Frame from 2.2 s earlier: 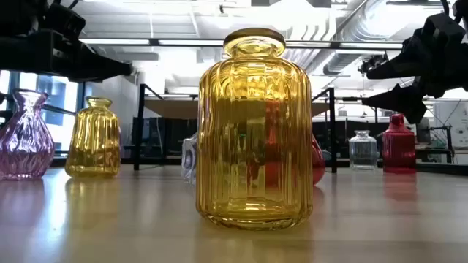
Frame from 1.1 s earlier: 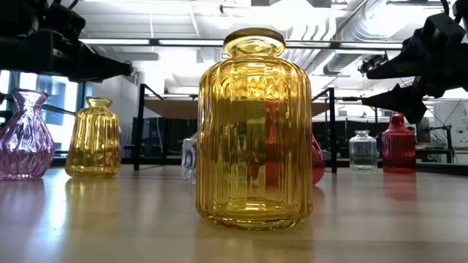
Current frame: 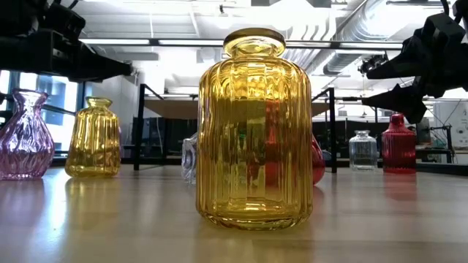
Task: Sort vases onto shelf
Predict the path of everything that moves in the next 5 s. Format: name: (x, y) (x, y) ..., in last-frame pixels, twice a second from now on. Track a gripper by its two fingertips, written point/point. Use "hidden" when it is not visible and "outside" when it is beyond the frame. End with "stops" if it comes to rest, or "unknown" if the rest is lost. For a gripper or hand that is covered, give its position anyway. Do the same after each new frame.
robot's left gripper: (132, 69)/(131, 69) (132, 70)/(131, 69) (132, 70)/(131, 69) (134, 73)/(134, 73) (135, 38)/(135, 37) (139, 13)/(139, 12) (164, 1)/(164, 0) (193, 10)/(193, 10) (210, 28)/(210, 27) (214, 58)/(212, 54) (205, 83)/(199, 78)

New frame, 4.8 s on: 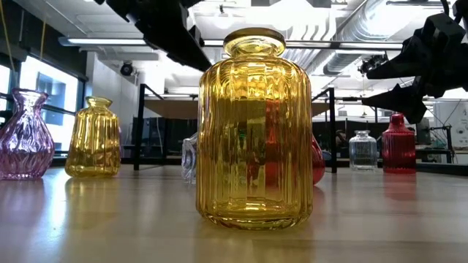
small clear glass vase: (202, 156) (202, 156) (202, 156) (202, 156) (202, 156) (207, 156) (206, 156) (205, 157) (206, 157) (203, 157) (204, 133)
robot's left gripper: (212, 73)/(208, 68) (206, 87)/(199, 79) (213, 100)/(203, 92) (217, 113)/(206, 107) (220, 119)/(210, 114) (222, 134)/(212, 131) (225, 122)/(216, 117) (227, 120)/(220, 115) (226, 122)/(221, 118) (221, 121)/(216, 118) (222, 101)/(218, 98)

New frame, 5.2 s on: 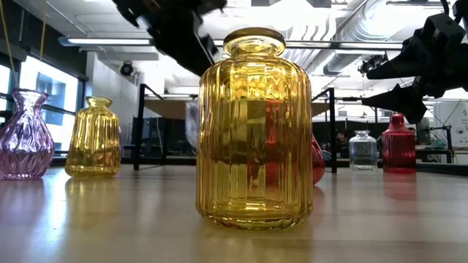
small clear glass vase: (205, 123) (197, 104) (190, 85) (184, 77) (182, 86) (181, 93) stops
robot's left gripper: (219, 82)/(215, 78) (192, 46)/(188, 41) (189, 48)/(188, 46) (189, 57)/(190, 56) (185, 69)/(187, 68) (184, 79)/(186, 77) (184, 82)/(186, 80) (184, 81)/(186, 80) (183, 82)/(186, 80) (182, 82)/(186, 80) (182, 76)/(186, 74)

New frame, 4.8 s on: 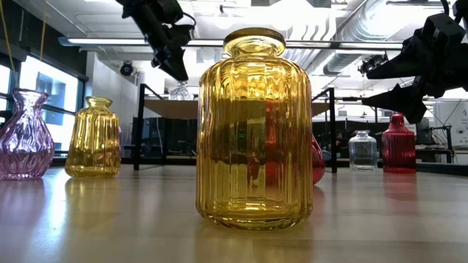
robot's left gripper: (183, 81)/(186, 79) (175, 68)/(178, 66) (177, 27)/(178, 19) outside outside outside outside outside outside stops
robot's right gripper: (366, 78)/(362, 101) (366, 78)/(362, 101) (366, 78)/(362, 101) (366, 78)/(362, 101) (364, 73)/(361, 98) (360, 61)/(361, 92) (358, 38)/(356, 69) outside/(347, 13) outside/(357, 4) (393, 30)/(415, 40) (404, 75)/(432, 80)

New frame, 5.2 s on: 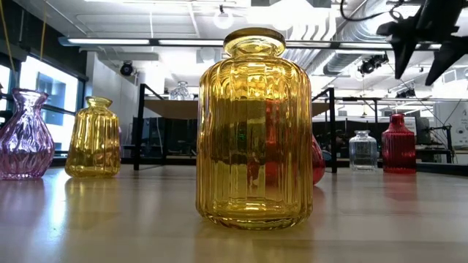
red cylindrical glass vase: (399, 145) (399, 145) (399, 145) (399, 145) (399, 145) (399, 145) (399, 145) (399, 145) (398, 145) (397, 136) (396, 123)
robot's right gripper: (397, 81)/(425, 86) (394, 98)/(421, 100) (392, 101)/(417, 103) (390, 103)/(413, 105) (394, 103)/(418, 106) (406, 96)/(431, 98) (390, 120)/(415, 124) (382, 124)/(407, 128) (385, 125)/(402, 128) (389, 125)/(397, 126) (389, 101)/(398, 103)

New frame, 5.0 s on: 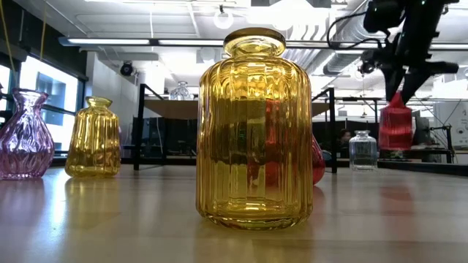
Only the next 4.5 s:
red cylindrical glass vase: (396, 123) (375, 80) (338, 62) (304, 61) (291, 73) (288, 80) hidden hidden hidden hidden
robot's right gripper: (389, 101)/(398, 103) (374, 59)/(382, 62) (338, 35)/(344, 38) (300, 43)/(305, 45) (288, 59)/(292, 61) (288, 66)/(293, 68) (282, 66)/(286, 68) (284, 72)/(289, 74) stops

